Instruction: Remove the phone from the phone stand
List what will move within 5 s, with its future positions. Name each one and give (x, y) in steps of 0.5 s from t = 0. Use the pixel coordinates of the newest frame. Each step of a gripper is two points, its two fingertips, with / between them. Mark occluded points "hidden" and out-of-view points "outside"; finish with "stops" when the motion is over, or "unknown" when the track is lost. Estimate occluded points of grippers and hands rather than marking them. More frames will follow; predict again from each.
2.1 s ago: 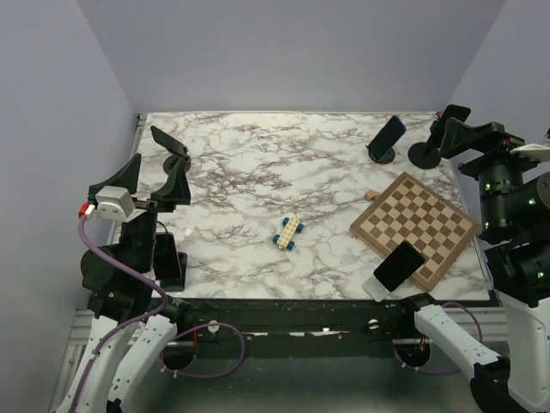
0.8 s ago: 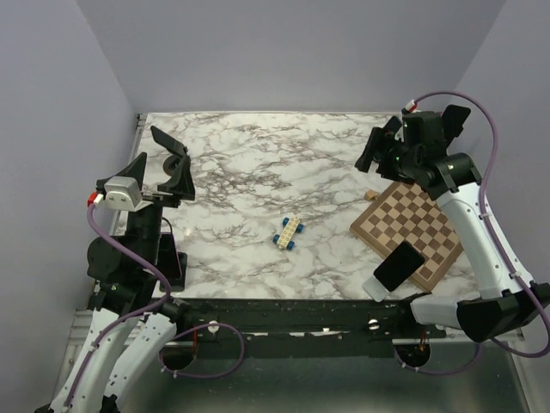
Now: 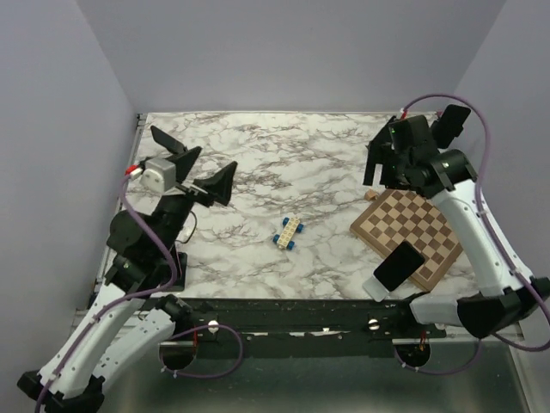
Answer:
black phone: (399, 266) (399, 266) (399, 266) (399, 266) (399, 266) (399, 266) (399, 266) (402, 267) (393, 257) (357, 229) (314, 189)
robot's left gripper: (203, 147)/(236, 161) (321, 197)/(333, 213) (379, 219)/(382, 232) (405, 232)/(405, 244) (407, 241)/(407, 251) (409, 247)/(409, 253) (409, 251)/(409, 254) (409, 253)/(409, 254) (411, 244)/(411, 245) (353, 202)/(354, 202) (313, 171)/(314, 171)
robot's right gripper: (368, 179)/(402, 183) (394, 146)/(424, 156) (400, 155)/(427, 160) (400, 163)/(426, 166) (400, 166)/(427, 168) (398, 167)/(426, 169) (396, 169)/(424, 171) stops

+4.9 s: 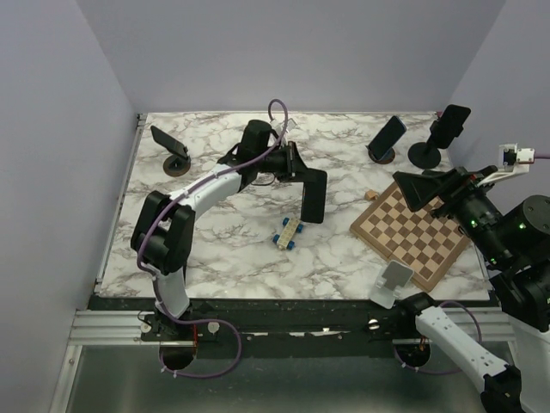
black phone: (314, 196) (312, 175) (309, 173) (312, 185) (320, 200) (319, 198) (315, 190) (306, 179) (306, 174) stops
robot's left gripper: (315, 178)/(316, 178) (306, 152)/(307, 152) (305, 159)/(306, 158) (304, 171)/(305, 170) (319, 181)/(320, 181) (317, 181)/(318, 180) (288, 167)/(307, 158) (181, 154)/(210, 144) (140, 176)/(175, 167) (136, 179)/(171, 170) (137, 179)/(172, 171)
robot's right gripper: (396, 170)/(422, 170) (397, 172)/(422, 171) (391, 173)/(417, 173) (335, 186)/(360, 191) (306, 192)/(330, 194) (306, 200)/(327, 200) (302, 194)/(322, 195) (294, 179)/(313, 179) (298, 176)/(318, 174) (297, 176)/(321, 173) (299, 176)/(324, 173)

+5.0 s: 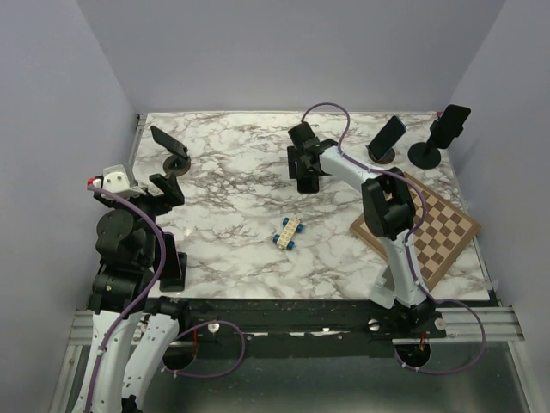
black phone with purple edge: (163, 256) (163, 256) (163, 256) (163, 256) (163, 256) (163, 256) (163, 256) (165, 253) (181, 232) (253, 195) (277, 188)
robot's left gripper: (137, 179)/(172, 171) (139, 179)/(173, 170) (139, 186)/(173, 175) (113, 175)/(149, 161) (98, 187)/(135, 170) (93, 192)/(129, 174) (94, 192)/(130, 174) (92, 196)/(127, 177) (83, 204)/(117, 182) (85, 203)/(119, 182) (90, 200)/(124, 179)
robot's right gripper: (299, 176)/(324, 174) (301, 159)/(328, 159) (246, 201)/(267, 195) (187, 245)/(198, 235) (169, 253)/(177, 242) (167, 254)/(173, 248) (167, 251)/(168, 249) (170, 249)/(171, 248) (189, 227)/(189, 225) (264, 172)/(266, 172) (281, 179)/(283, 179)

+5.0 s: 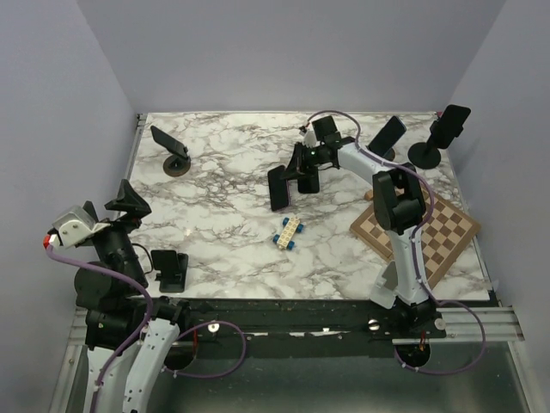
black phone with purple edge: (278, 188) (285, 180) (283, 175) stops
robot's left gripper: (90, 199)/(124, 179) (94, 197)/(128, 177) (95, 196)/(129, 177) (96, 195)/(130, 176) (96, 195)/(131, 176) (98, 194)/(133, 175) (103, 191)/(137, 173) (124, 181)/(158, 167) (142, 178)/(174, 167) (134, 168)/(158, 150) (140, 156)/(154, 140)
robot's right gripper: (283, 179)/(284, 179) (291, 170)/(291, 171) (289, 167)/(290, 168) (289, 163)/(290, 164) (290, 164)/(293, 167) (287, 161)/(296, 166) (290, 158)/(302, 164) (291, 197)/(306, 198) (305, 197)/(322, 197) (310, 202)/(328, 202) (312, 202)/(330, 202)

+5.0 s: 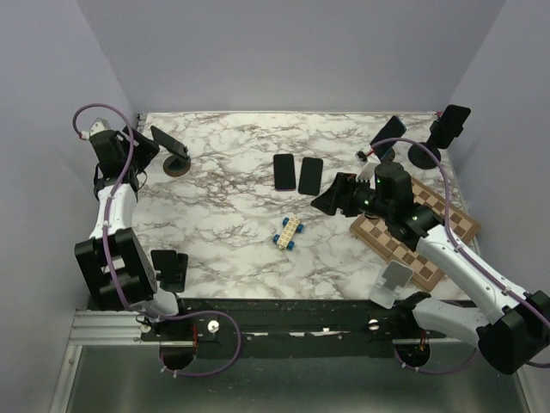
black phone: (169, 142) (169, 142) (169, 142) (169, 142) (169, 141) (168, 133) (221, 125) (252, 169) (258, 167) (263, 168) (265, 170)
robot's left gripper: (140, 158)/(155, 142) (146, 146)/(157, 133) (154, 142)/(161, 134) (156, 144)/(161, 139) (158, 141)/(159, 140) (160, 132)/(160, 132) (210, 116)/(210, 116) (246, 160)/(246, 160) (249, 154)/(249, 154) (253, 155)/(253, 155) (256, 156)/(256, 156)

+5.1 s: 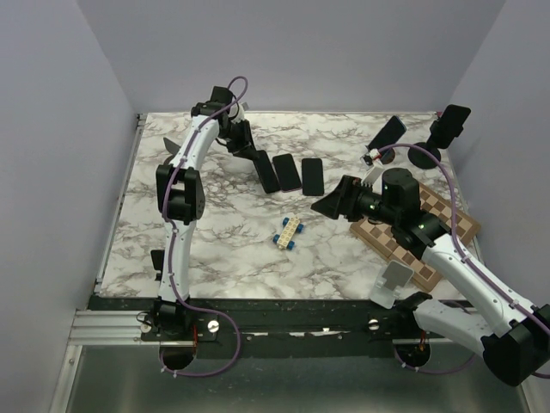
robot's left gripper: (254, 159)/(258, 157) (249, 167)/(258, 163) (240, 177)/(254, 170) (247, 180)/(260, 166) (251, 179)/(263, 164) (259, 171)/(272, 157) (236, 130)/(258, 120) (192, 130)/(224, 127) (186, 133)/(219, 132) (186, 135)/(213, 130) (191, 133)/(217, 129)
robot's right gripper: (313, 206)/(328, 206) (313, 206)/(328, 206) (313, 206)/(329, 207) (316, 205)/(331, 205) (319, 203)/(334, 203) (319, 203)/(335, 203) (303, 200)/(321, 202) (233, 187)/(253, 188) (223, 184)/(243, 186) (234, 174)/(254, 180) (244, 167)/(264, 175)

